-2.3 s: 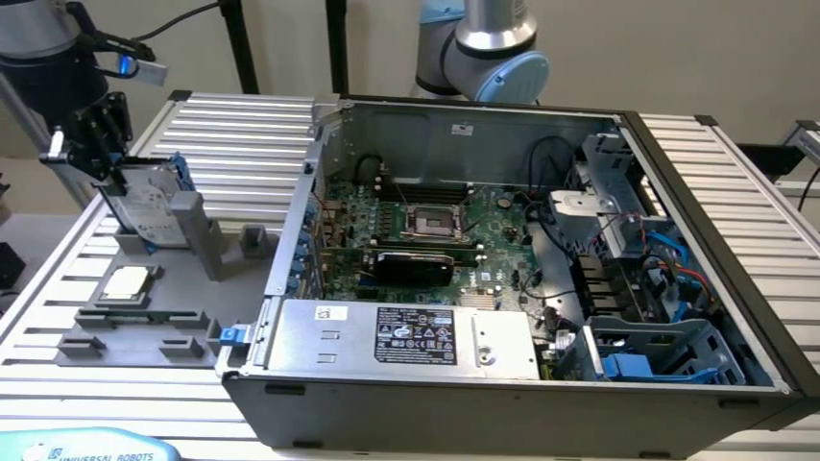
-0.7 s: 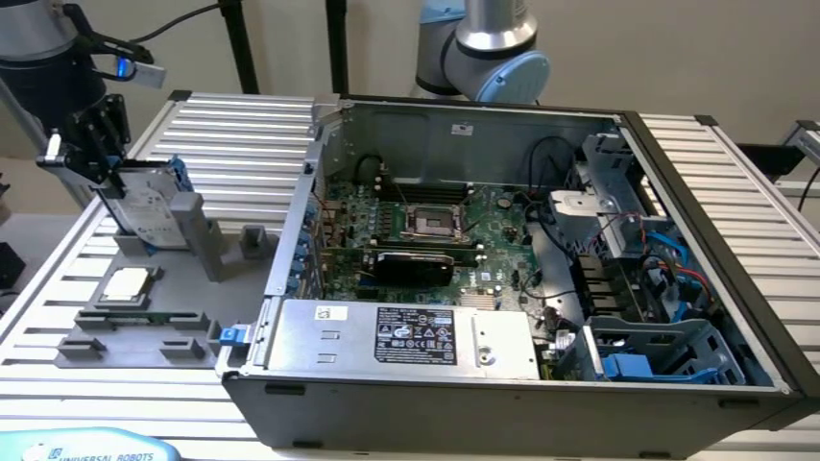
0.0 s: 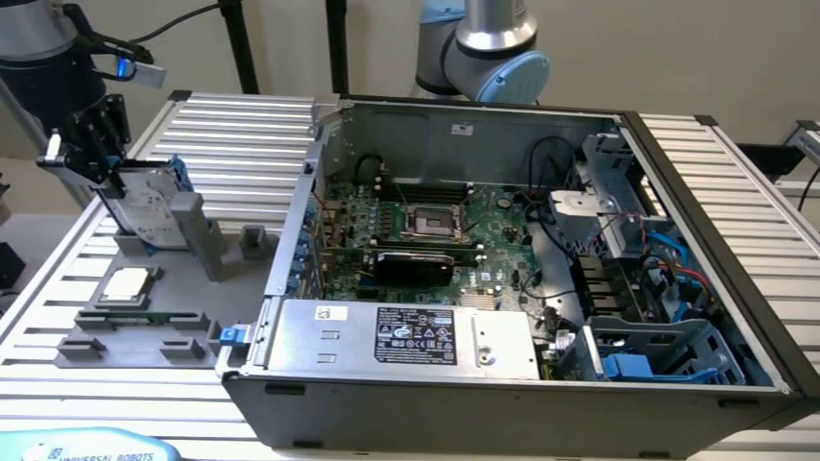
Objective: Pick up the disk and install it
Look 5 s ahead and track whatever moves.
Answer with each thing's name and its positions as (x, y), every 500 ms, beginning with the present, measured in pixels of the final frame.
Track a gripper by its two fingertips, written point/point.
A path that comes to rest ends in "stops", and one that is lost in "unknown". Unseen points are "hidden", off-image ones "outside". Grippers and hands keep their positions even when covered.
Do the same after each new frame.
hard disk in blue caddy: (154, 205) (153, 204) (150, 199) (144, 188) (138, 177) (130, 161) (124, 145) (120, 129) (135, 101) (152, 81) (172, 77)
gripper: (124, 182)/(117, 194) (124, 182)/(117, 194) (122, 177)/(114, 189) (115, 165)/(107, 178) (106, 150)/(98, 162) (98, 133)/(88, 146) (90, 116)/(80, 128) (86, 98)/(76, 110) (98, 62)/(87, 74) (117, 46)/(106, 58) (137, 42)/(128, 54)

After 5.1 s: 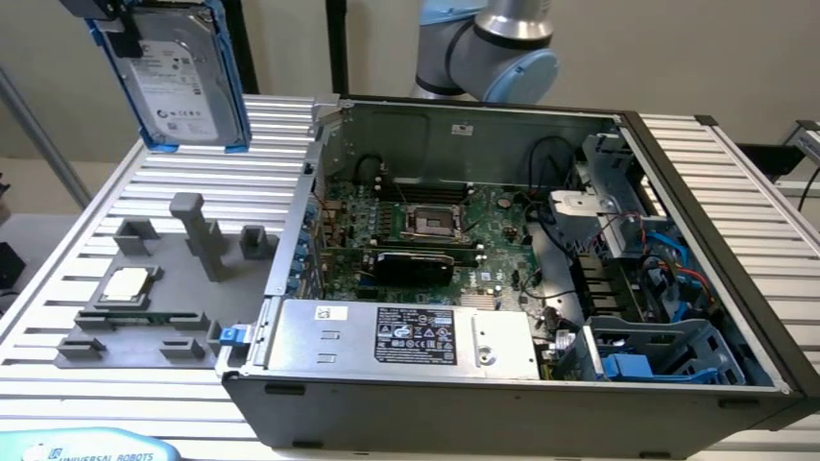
hard disk in blue caddy: (176, 76) (197, 73) (216, 70) (236, 68) (260, 67) (283, 70) (306, 75) (332, 79) (357, 83) (383, 87) (411, 92)
gripper: (141, 42)/(132, 53) (163, 38)/(154, 50) (184, 33)/(176, 45) (205, 27)/(198, 38) (227, 25)/(221, 37) (251, 30)/(246, 42) (275, 34)/(271, 46) (300, 39)/(296, 51) (325, 44)/(323, 56) (351, 48)/(350, 62) (377, 53)/(377, 67)

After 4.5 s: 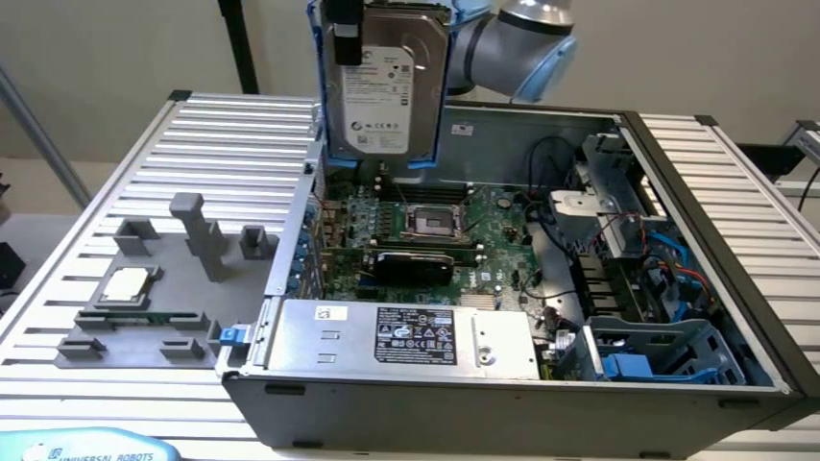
hard disk in blue caddy: (383, 87) (411, 92) (439, 97) (467, 102) (494, 108) (520, 115) (545, 123) (566, 132) (579, 147) (590, 165) (602, 182)
gripper: (351, 48)/(350, 62) (377, 53)/(377, 67) (404, 59)/(405, 73) (432, 65)/(434, 79) (459, 71)/(463, 85) (488, 77)/(493, 93) (512, 86)/(519, 101) (534, 96)/(541, 112) (545, 110)/(553, 128) (553, 127)/(562, 146) (562, 144)/(572, 166)

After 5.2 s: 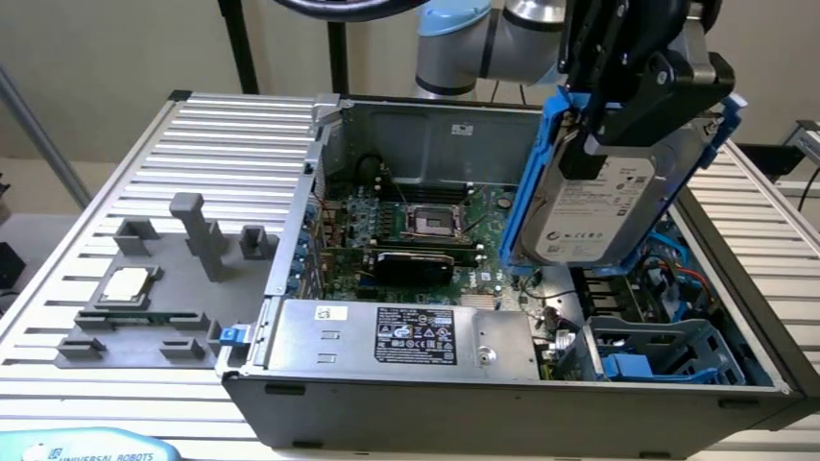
hard disk in blue caddy: (607, 190) (622, 209) (640, 225) (661, 238) (683, 247) (704, 255) (715, 261) (720, 264) stops
gripper: (566, 152)/(576, 174) (578, 170)/(589, 195) (592, 187)/(604, 213) (615, 198)/(629, 225) (646, 206)/(662, 233) (676, 214)/(693, 241) (691, 223)/(709, 250) (696, 229)/(714, 256) stops

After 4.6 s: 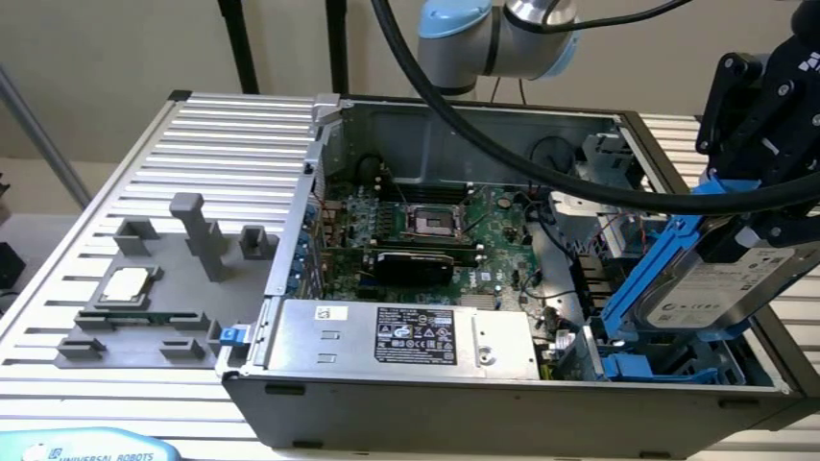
hard disk in blue caddy: (724, 266) (724, 266) (723, 268) (721, 271) (717, 275) (713, 278) (709, 281) (706, 283) (704, 284) stops
gripper: (697, 229)/(714, 256) (697, 229)/(714, 256) (697, 229)/(714, 257) (695, 234)/(712, 261) (692, 238)/(709, 265) (689, 242)/(706, 269) (686, 245)/(702, 272) (684, 246)/(700, 273) (681, 248)/(696, 275) stops

